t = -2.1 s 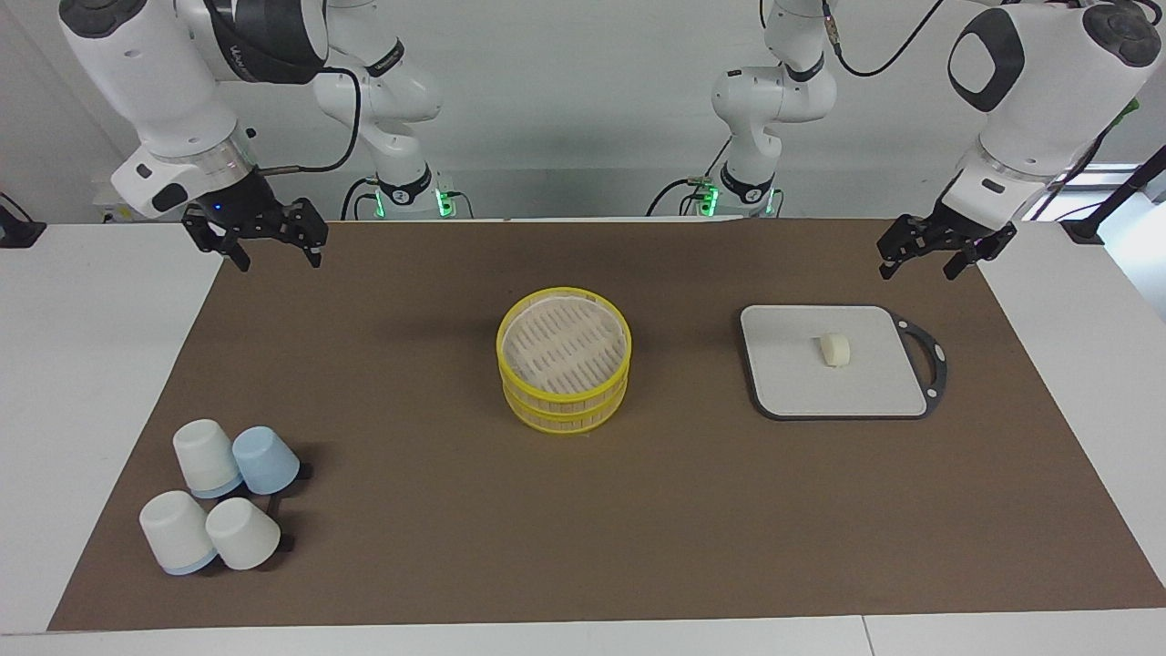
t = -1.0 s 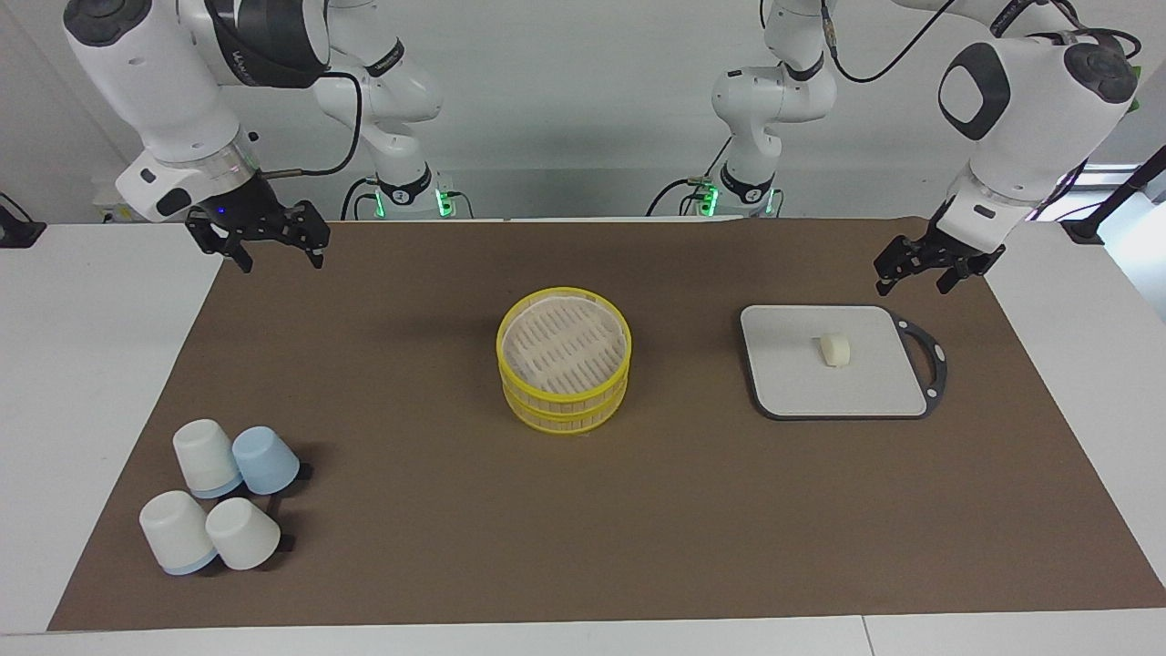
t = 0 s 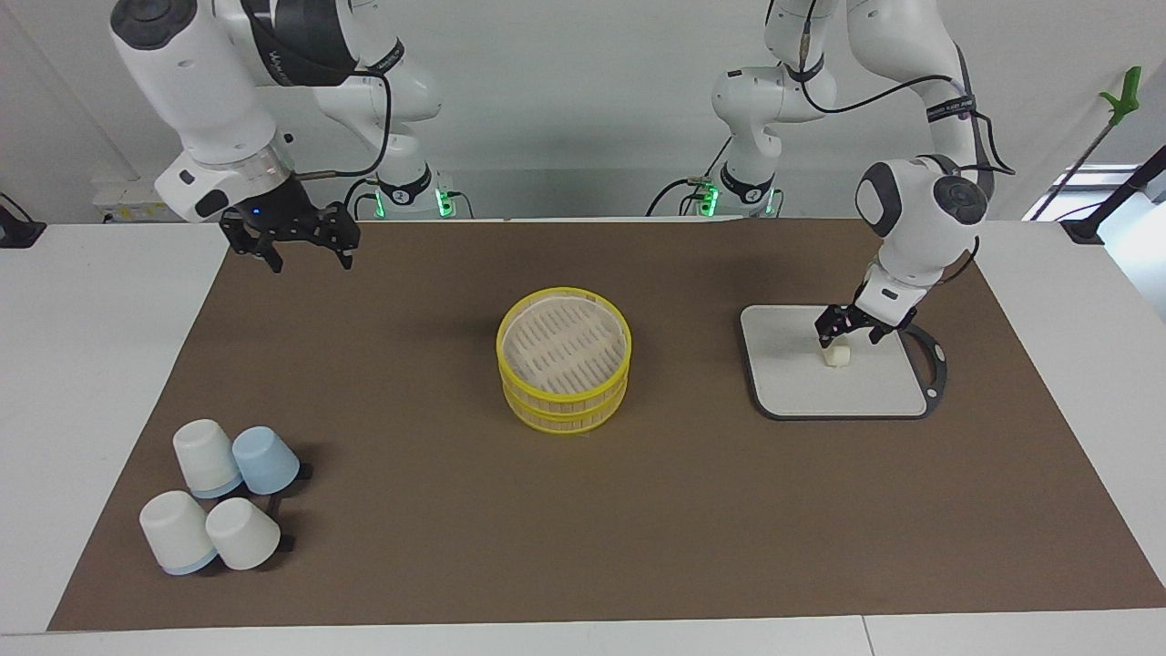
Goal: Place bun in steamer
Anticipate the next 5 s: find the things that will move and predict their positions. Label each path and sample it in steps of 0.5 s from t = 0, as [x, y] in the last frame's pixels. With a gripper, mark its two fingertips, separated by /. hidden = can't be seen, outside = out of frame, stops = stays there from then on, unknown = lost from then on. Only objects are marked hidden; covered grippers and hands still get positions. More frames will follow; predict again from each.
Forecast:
small white bun: [834, 350] [834, 350] [834, 350] [842, 350] [846, 342] [824, 332] [792, 329] [741, 330] [669, 341] [599, 355] [567, 361]
yellow-rimmed steamer lid: [565, 348] [565, 348] [565, 348] [565, 348] [565, 348] [560, 346] [496, 346] [362, 362] [329, 377] stops
robot's left gripper: [827, 345]/[873, 341] [811, 347]/[855, 343] [815, 351]/[841, 349] [832, 347]/[842, 346] [829, 335]/[840, 333] [815, 328]/[825, 326] [783, 326]/[794, 324] [718, 330]/[729, 327] [593, 336]/[605, 333] [552, 351]/[564, 348] [555, 360]/[569, 356]
robot's right gripper: [280, 268]/[345, 265] [443, 297]/[503, 299] [554, 309]/[609, 312] [594, 320]/[646, 325] [596, 336]/[645, 340] [612, 341]/[630, 342] [582, 335]/[589, 335] [424, 344]/[431, 343] [406, 349]/[413, 348] stops

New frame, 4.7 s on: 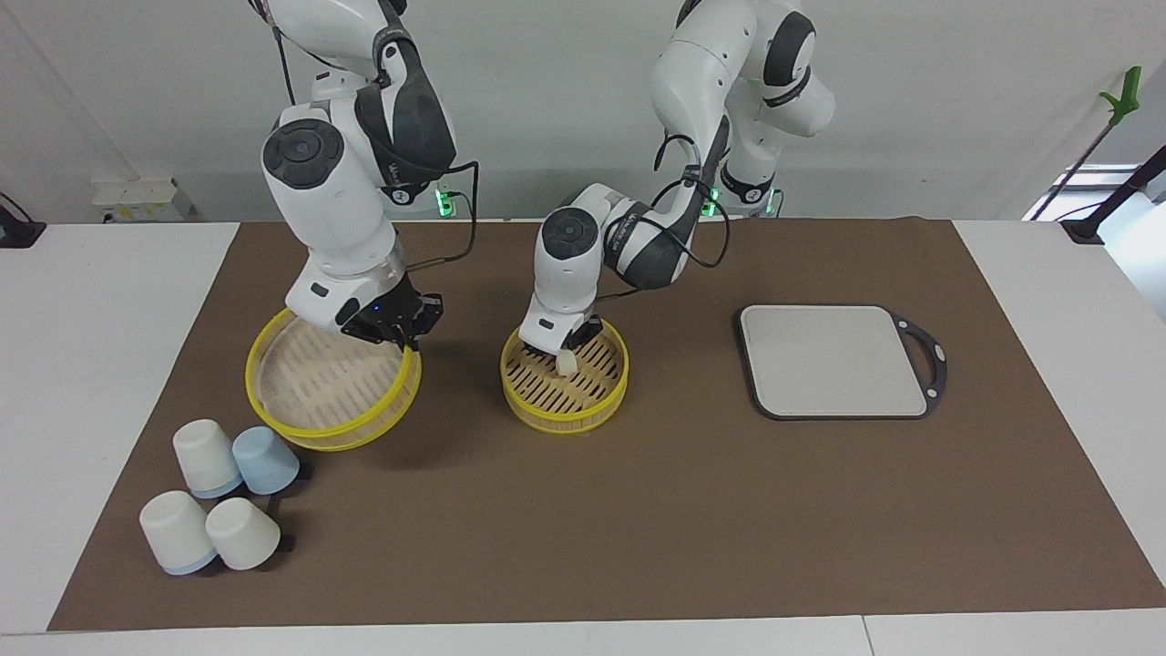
yellow-rimmed steamer lid: [332, 377] [335, 383] [364, 382] [475, 345] [547, 339] [556, 344] [556, 344] stops
robot's left gripper: [554, 360]/[565, 357] [549, 363]/[578, 354] [578, 360]/[624, 342] [751, 320]/[797, 300] [855, 294]/[903, 282] [861, 255]/[912, 246] [867, 246]/[921, 239] [866, 244]/[922, 237] [868, 245]/[925, 239] stops
robot's right gripper: [406, 348]/[413, 347] [407, 355]/[414, 354] [431, 362]/[438, 361] [554, 327]/[560, 327] [612, 342]/[617, 342] [620, 346]/[626, 346] [619, 345]/[624, 345] [631, 341]/[637, 342] [629, 346]/[635, 346] stops

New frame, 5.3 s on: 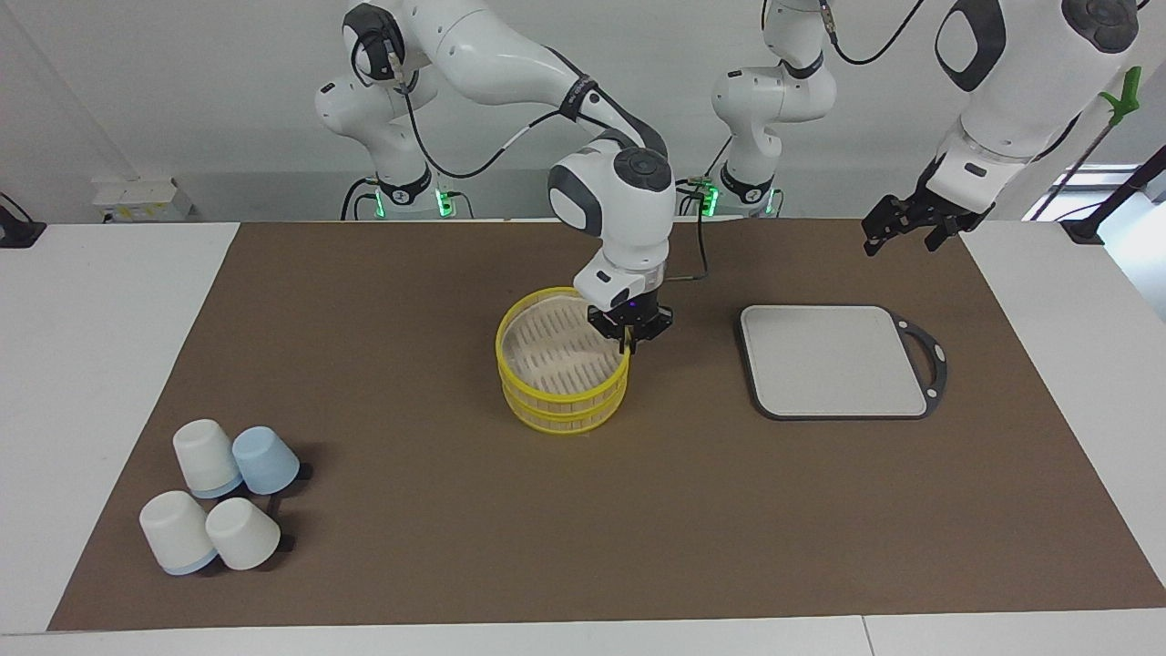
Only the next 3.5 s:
robot's right gripper: [607, 355]/[631, 356] [472, 335]/[534, 333] [264, 290]/[336, 283] [247, 286]/[313, 280] [248, 289]/[314, 283] [247, 285]/[313, 280] [245, 281]/[311, 276] [229, 281]/[297, 277]

